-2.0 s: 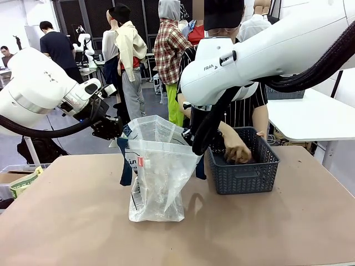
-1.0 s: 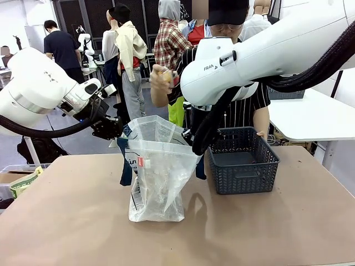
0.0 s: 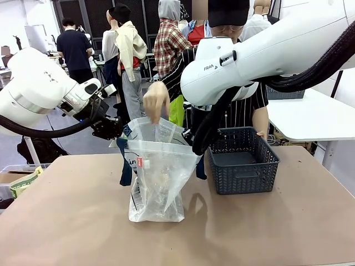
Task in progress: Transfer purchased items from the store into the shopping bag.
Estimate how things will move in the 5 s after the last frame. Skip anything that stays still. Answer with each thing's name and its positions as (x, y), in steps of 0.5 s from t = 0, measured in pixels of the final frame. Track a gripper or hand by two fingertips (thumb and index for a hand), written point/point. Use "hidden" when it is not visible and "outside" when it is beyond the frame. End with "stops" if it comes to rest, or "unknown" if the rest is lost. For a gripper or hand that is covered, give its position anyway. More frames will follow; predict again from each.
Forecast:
translucent shopping bag with blue handles: (160, 168) (160, 168) (160, 168) (160, 168) (160, 168) (160, 169) (159, 169) (158, 170) (155, 174) (155, 177) (155, 178)
dark gray plastic basket: (242, 161) (242, 161) (242, 161) (242, 161) (242, 161) (242, 161) (242, 161) (242, 160) (244, 151) (256, 126) (266, 110)
hand on the left: (168, 114)/(156, 123) (229, 132)/(225, 137) (214, 117)/(211, 124) (200, 103)/(197, 111) (186, 88)/(184, 98) (192, 102)/(191, 112) (198, 116)/(199, 125) (204, 128)/(205, 137) (211, 125)/(212, 136) (221, 109)/(234, 116) (240, 97)/(255, 102)
hand on the right: (257, 134)/(265, 142) (257, 134)/(265, 142) (257, 134)/(265, 142) (257, 134)/(265, 142) (257, 134)/(265, 142) (257, 134)/(265, 142) (257, 134)/(265, 142) (256, 132)/(264, 140) (252, 124)/(258, 129) (247, 105)/(255, 105) (244, 94)/(256, 93)
robot's left gripper: (127, 144)/(127, 144) (127, 144)/(127, 144) (127, 144)/(127, 144) (127, 144)/(127, 144) (127, 144)/(127, 144) (127, 144)/(127, 144) (127, 144)/(127, 144) (132, 141)/(132, 141) (141, 142)/(141, 142) (148, 144)/(146, 146) (150, 142)/(147, 146)
robot's right gripper: (198, 157)/(198, 157) (198, 157)/(198, 157) (198, 157)/(198, 157) (198, 157)/(198, 157) (198, 157)/(198, 157) (198, 157)/(198, 157) (198, 157)/(198, 157) (190, 154)/(190, 154) (171, 149)/(171, 149) (165, 149)/(164, 149) (160, 149)/(159, 149)

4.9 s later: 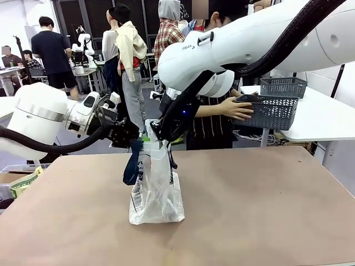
dark gray plastic basket: (265, 111) (273, 103) (291, 105) (305, 106) (310, 107) (312, 107) (312, 107) (313, 107) stops
hand on the left: (237, 98)/(252, 104) (253, 94)/(270, 98) (280, 97)/(296, 101) (294, 97)/(310, 102) (296, 100)/(312, 105) (297, 101)/(312, 107) stops
hand on the right: (244, 95)/(255, 95) (246, 89)/(257, 87) (261, 92)/(272, 90) (273, 91)/(277, 87) (277, 95)/(281, 91) (279, 96)/(282, 93) (279, 96)/(283, 93) (280, 97)/(283, 93) (281, 97)/(284, 93) (282, 96)/(285, 92) outside
robot's left gripper: (149, 142)/(146, 146) (154, 140)/(151, 144) (156, 139)/(153, 143) (159, 135)/(157, 140) (164, 135)/(162, 139) (165, 136)/(164, 137) stops
robot's right gripper: (160, 149)/(160, 149) (153, 151)/(153, 151) (153, 152)/(152, 152) (150, 154)/(149, 154) (152, 156)/(151, 156) (153, 157)/(153, 157) (153, 158)/(153, 158) (154, 156)/(149, 157) (159, 149)/(142, 150) (174, 137)/(149, 138) (203, 129)/(178, 127)

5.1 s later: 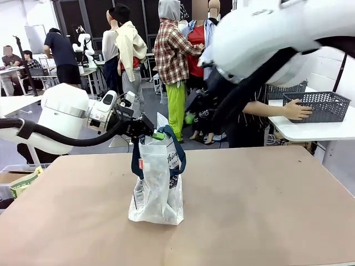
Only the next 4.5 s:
translucent shopping bag with blue handles: (157, 176) (155, 176) (154, 172) (121, 169) (89, 166) (63, 169) (42, 174) (37, 177) stops
hand on the left: (300, 100)/(312, 108) (300, 101)/(311, 108) (297, 107)/(305, 114) (295, 110)/(302, 117) (294, 114)/(300, 121) (294, 116)/(299, 124) (295, 118)/(299, 126) stops
robot's left gripper: (164, 139)/(164, 139) (160, 144)/(159, 144) (155, 135)/(155, 135) (132, 118)/(132, 118) (91, 119)/(91, 119) (51, 120)/(51, 120) (43, 126)/(39, 127) (41, 100)/(25, 106) (94, 96)/(75, 101) (144, 125)/(126, 129)
robot's right gripper: (213, 126)/(187, 122) (286, 126)/(257, 116) (294, 128)/(265, 119) stops

